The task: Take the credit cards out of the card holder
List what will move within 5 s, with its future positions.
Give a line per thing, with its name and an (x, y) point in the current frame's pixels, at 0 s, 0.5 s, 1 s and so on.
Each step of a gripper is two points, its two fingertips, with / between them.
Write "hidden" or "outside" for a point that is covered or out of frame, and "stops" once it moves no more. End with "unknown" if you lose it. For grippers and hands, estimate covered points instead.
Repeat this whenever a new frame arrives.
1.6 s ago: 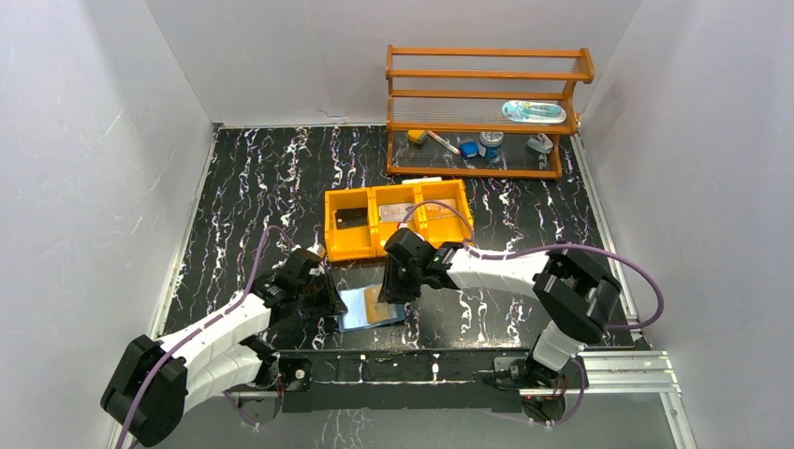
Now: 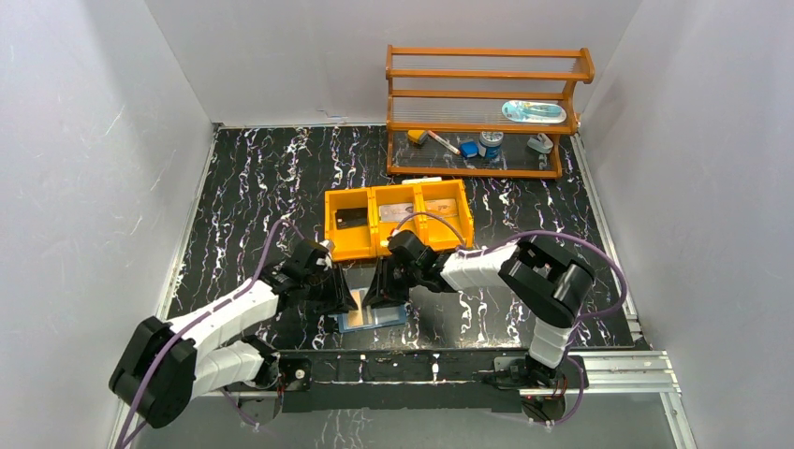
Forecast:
robot's left gripper: (350, 310)/(357, 308) (355, 312)/(358, 311) (343, 309)/(352, 307) (347, 309)/(357, 307) (347, 309)/(357, 307) (350, 307)/(361, 305) (353, 309)/(362, 306) (363, 305)/(367, 304) (377, 303)/(382, 302) (373, 301)/(379, 301) (369, 305)/(376, 303)
robot's right gripper: (363, 303)/(372, 306) (368, 308)/(368, 308) (377, 307)/(380, 308) (368, 299)/(371, 299) (374, 304)/(374, 304) (375, 304)/(375, 304) (374, 304)/(374, 304) (374, 304)/(375, 304) (381, 296)/(389, 298) (397, 298)/(403, 301) (394, 301)/(398, 302)

